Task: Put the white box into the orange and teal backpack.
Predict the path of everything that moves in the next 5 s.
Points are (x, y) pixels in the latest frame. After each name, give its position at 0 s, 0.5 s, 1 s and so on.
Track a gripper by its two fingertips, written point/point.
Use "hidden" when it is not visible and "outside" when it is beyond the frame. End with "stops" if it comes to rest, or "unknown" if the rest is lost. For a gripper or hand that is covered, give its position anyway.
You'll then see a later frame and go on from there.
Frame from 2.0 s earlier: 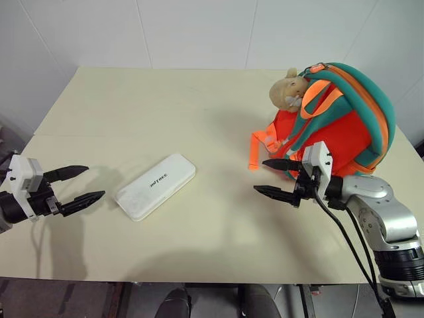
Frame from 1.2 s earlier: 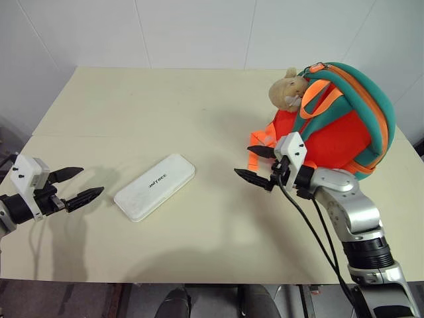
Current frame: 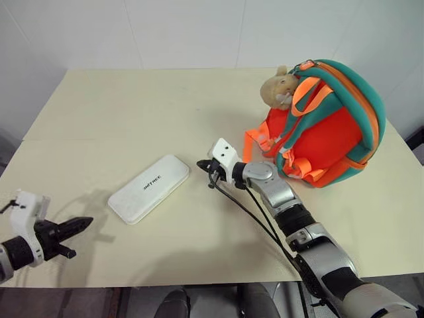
white box: (148, 189) (145, 189) (148, 189) (144, 198) (143, 199) (146, 193) (149, 187) (152, 183) (153, 184) (154, 185) (181, 186)
left gripper: (93, 219)/(90, 217) (104, 213)/(101, 213) (113, 203)/(110, 202) (123, 195)/(120, 194) (101, 199)/(99, 198) (106, 201)/(103, 200) (110, 204)/(107, 203) (110, 205)/(107, 204) (112, 200)/(109, 199) (114, 195)/(111, 193) (142, 195)/(139, 193)
right gripper: (196, 164)/(198, 162) (187, 161)/(189, 159) (185, 164)/(187, 162) (182, 180)/(184, 178) (186, 183)/(188, 181) (189, 181)/(191, 179) (192, 179)/(194, 177) (197, 166)/(199, 164) (195, 167)/(197, 165) (193, 168)/(195, 166) (182, 188)/(184, 186)

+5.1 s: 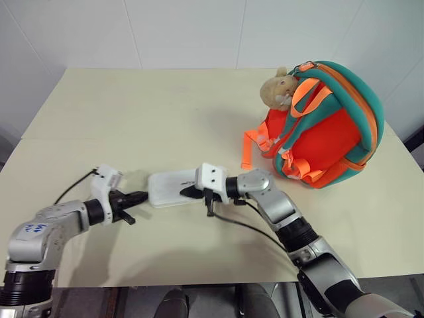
white box: (188, 187) (201, 183) (203, 183) (203, 183) (203, 183) (204, 184) (203, 191) (202, 197) (204, 201) (205, 204) (205, 206)
left gripper: (149, 195)/(146, 193) (160, 195)/(157, 193) (141, 186)/(138, 184) (149, 185)/(146, 183) (162, 184)/(160, 182) (164, 185)/(162, 183) (163, 191)/(160, 189) (161, 197)/(159, 194) (162, 201)/(159, 197) (160, 204)/(155, 198) (150, 204)/(135, 191)
right gripper: (180, 193)/(182, 191) (187, 191)/(189, 189) (220, 163)/(222, 161) (236, 162)/(238, 160) (241, 176)/(243, 174) (242, 178)/(244, 176) (242, 186)/(244, 184) (243, 194)/(245, 191) (245, 197)/(247, 195) (248, 202)/(251, 195) (254, 210)/(260, 185)

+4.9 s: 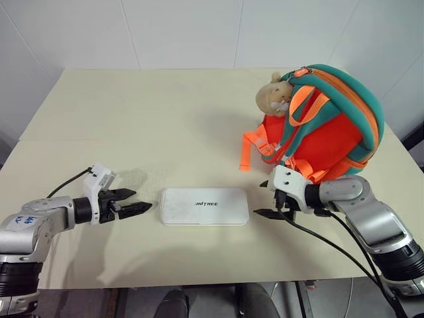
white box: (205, 206) (205, 206) (205, 206) (203, 205) (200, 203) (201, 202) (201, 191) (192, 166) (188, 163) (183, 161) (171, 155)
tan plush keychain: (276, 97) (276, 97) (276, 97) (278, 98) (278, 98) (280, 99) (282, 99) (283, 99) (281, 98) (278, 99) (269, 104)
left gripper: (152, 205)/(137, 192) (142, 199)/(125, 188) (155, 200)/(147, 201) (160, 199)/(156, 202) (176, 199)/(168, 204) (178, 197)/(172, 201) (176, 183)/(173, 188) (166, 163)/(163, 168) (162, 162)/(161, 167) (158, 160)/(157, 165) (145, 155)/(144, 160)
right gripper: (253, 211)/(259, 185) (258, 207)/(264, 182) (246, 203)/(251, 178) (244, 201)/(248, 176) (242, 200)/(246, 175) (242, 200)/(246, 175) (246, 195)/(253, 170) (255, 174)/(272, 155) (269, 155)/(294, 145) (270, 143)/(302, 141) (259, 142)/(279, 140)

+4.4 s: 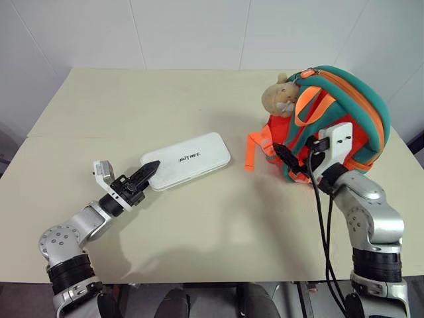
white box: (185, 162) (173, 156) (161, 151) (149, 146) (146, 146) (136, 142) (134, 136) (148, 132) (150, 122) (147, 114) (168, 135)
orange and teal backpack: (327, 127) (320, 127) (314, 128) (295, 135) (271, 163) (266, 170) (267, 167) (268, 165) (267, 164) (263, 162) (260, 162)
tan plush keychain: (280, 98) (271, 103) (261, 107) (237, 122) (214, 166) (212, 178) (215, 177) (218, 175) (217, 174) (214, 175) (211, 182)
left gripper: (160, 161)/(159, 166) (148, 156)/(147, 161) (135, 151)/(135, 157) (124, 146)/(124, 151) (119, 143)/(118, 149) (104, 137)/(103, 142) (98, 131)/(97, 134) (112, 127)/(106, 119) (114, 118)/(104, 101) (110, 111)/(98, 89) (137, 132)/(127, 110)
right gripper: (272, 143)/(306, 141) (261, 142)/(284, 141) (250, 142)/(261, 140) (230, 156)/(235, 153) (231, 209)/(234, 202) (238, 222)/(241, 215) (243, 216)/(246, 211) (242, 210)/(244, 205) (239, 207)/(242, 202) (235, 203)/(238, 199) (232, 201)/(235, 197)

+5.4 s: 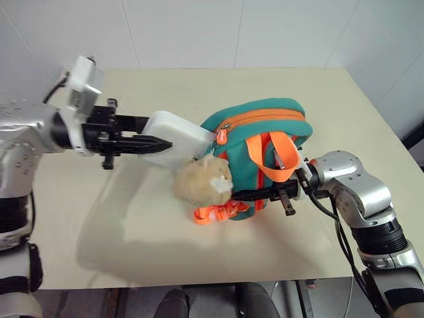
orange and teal backpack: (252, 156) (249, 158) (248, 156) (246, 156) (245, 157) (244, 157) (243, 157) (242, 157) (241, 157) stops
tan plush keychain: (203, 181) (184, 166) (184, 163) (181, 163) (183, 166) (188, 169) (192, 169) (196, 169) (197, 168) (187, 155) (161, 150)
left gripper: (173, 144)/(164, 124) (213, 157)/(205, 140) (219, 159)/(211, 136) (208, 149)/(208, 129) (187, 138)/(185, 110) (164, 129)/(154, 89) (181, 162)/(169, 123) (197, 195)/(184, 157) (197, 178)/(187, 159) (183, 158)/(175, 147) (155, 153)/(147, 142)
right gripper: (229, 197)/(232, 193) (221, 200)/(223, 195) (220, 197)/(222, 193) stops

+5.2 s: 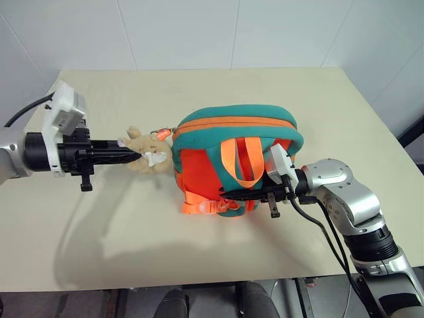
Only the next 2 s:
tan plush keychain: (148, 153) (152, 167) (159, 181) (163, 161) (162, 177)
left gripper: (142, 156)/(134, 145) (148, 169)/(141, 160) (157, 182)/(152, 174) (162, 164)/(157, 154) (145, 170)/(132, 148)
right gripper: (219, 195)/(221, 191) (219, 195)/(221, 190) (219, 194)/(221, 189) (219, 190)/(221, 179) (242, 204)/(252, 172)

